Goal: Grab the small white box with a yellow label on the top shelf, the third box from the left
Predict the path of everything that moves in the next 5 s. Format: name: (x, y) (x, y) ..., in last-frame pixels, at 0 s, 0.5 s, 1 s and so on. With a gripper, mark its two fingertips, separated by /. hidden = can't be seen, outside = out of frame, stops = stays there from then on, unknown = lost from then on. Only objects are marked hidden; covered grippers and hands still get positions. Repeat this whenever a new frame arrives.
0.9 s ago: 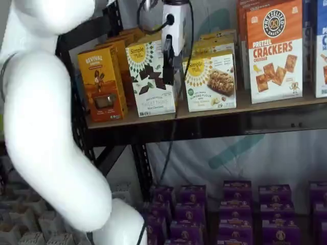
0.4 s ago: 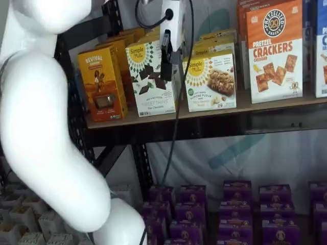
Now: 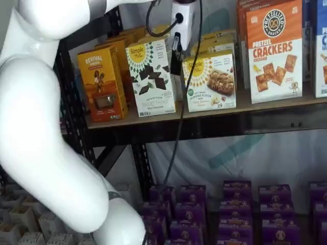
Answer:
gripper: (176, 74)/(183, 53) (190, 72)/(196, 51) (193, 75)/(198, 56) (193, 76)/(198, 60) (193, 77)/(197, 64) (194, 78)/(199, 65) (195, 80)/(199, 66) (195, 80)/(198, 68) (195, 78)/(198, 69) stops

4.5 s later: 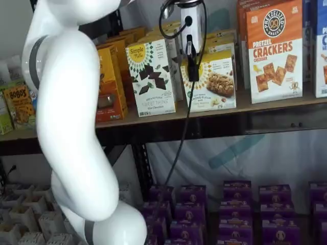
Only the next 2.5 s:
white and yellow almond flour bar box: (209, 81) (209, 81) (210, 81) (207, 82) (200, 84) (195, 86)
gripper: (194, 78)/(197, 70) (195, 77)/(197, 71) (195, 76)/(197, 71) (194, 75)/(196, 70) (186, 76)/(188, 71) (177, 83)/(180, 77)

